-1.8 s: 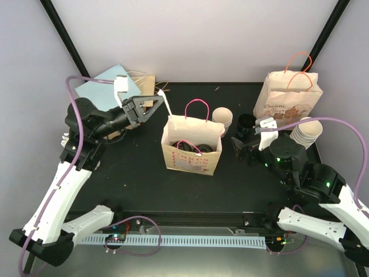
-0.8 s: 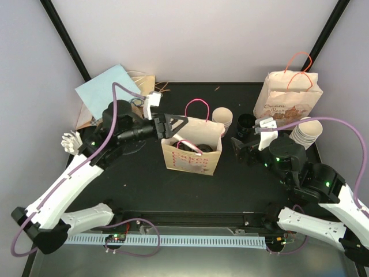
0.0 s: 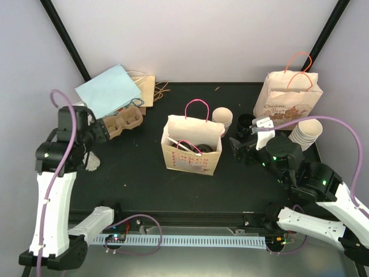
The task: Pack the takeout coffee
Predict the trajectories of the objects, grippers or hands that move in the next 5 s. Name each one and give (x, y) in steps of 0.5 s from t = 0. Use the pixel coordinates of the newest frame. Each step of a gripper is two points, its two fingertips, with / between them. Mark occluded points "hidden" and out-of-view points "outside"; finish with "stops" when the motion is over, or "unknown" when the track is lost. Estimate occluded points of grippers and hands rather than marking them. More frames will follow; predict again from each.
white paper-wrapped straw: (80, 149) (80, 149) (80, 149) (80, 149) (80, 149) (80, 149) (80, 147) (87, 125) (88, 113) (137, 112) (157, 120)
left gripper: (104, 122)/(108, 135) (95, 132)/(100, 144) (92, 134)/(97, 145) (91, 135)/(95, 145) (90, 137)/(93, 143) (89, 138)/(91, 141) (85, 134)/(86, 137) (75, 126)/(77, 128) (63, 121)/(66, 123) (106, 110)/(108, 112) (128, 112)/(130, 114)
right gripper: (229, 138)/(236, 159) (228, 139)/(235, 161) (229, 140)/(237, 161) (229, 140)/(237, 161) (229, 140)/(238, 161) (229, 140)/(237, 161) (228, 141)/(237, 162) (225, 140)/(233, 162) (224, 140)/(232, 160) (231, 136)/(237, 158) (237, 134)/(242, 156)

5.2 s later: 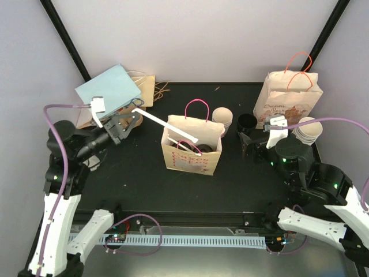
white paper-wrapped straw: (165, 124) (179, 128) (195, 137) (187, 147) stops
left gripper: (137, 113)/(139, 115) (155, 117)/(156, 120) (175, 127)/(176, 129) (187, 135)/(187, 138) (166, 119)/(164, 126) (145, 126)/(144, 140) (143, 138)/(143, 153) (143, 143)/(141, 159) (142, 140)/(140, 157) (132, 131)/(133, 147) (127, 127)/(129, 141)
right gripper: (240, 133)/(244, 156) (242, 134)/(246, 156) (242, 134)/(246, 156) (240, 134)/(244, 156) (233, 136)/(237, 157) (242, 131)/(243, 149) (254, 128)/(253, 144) (256, 134)/(253, 151) (247, 135)/(246, 154) (250, 133)/(248, 150) (254, 132)/(253, 147)

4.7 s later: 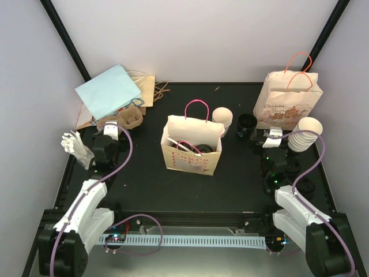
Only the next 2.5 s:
left gripper: (125, 128)/(128, 143) (128, 127)/(130, 140) (132, 125)/(133, 138) (132, 126)/(133, 138) (135, 128)/(135, 140) (137, 130)/(137, 142)

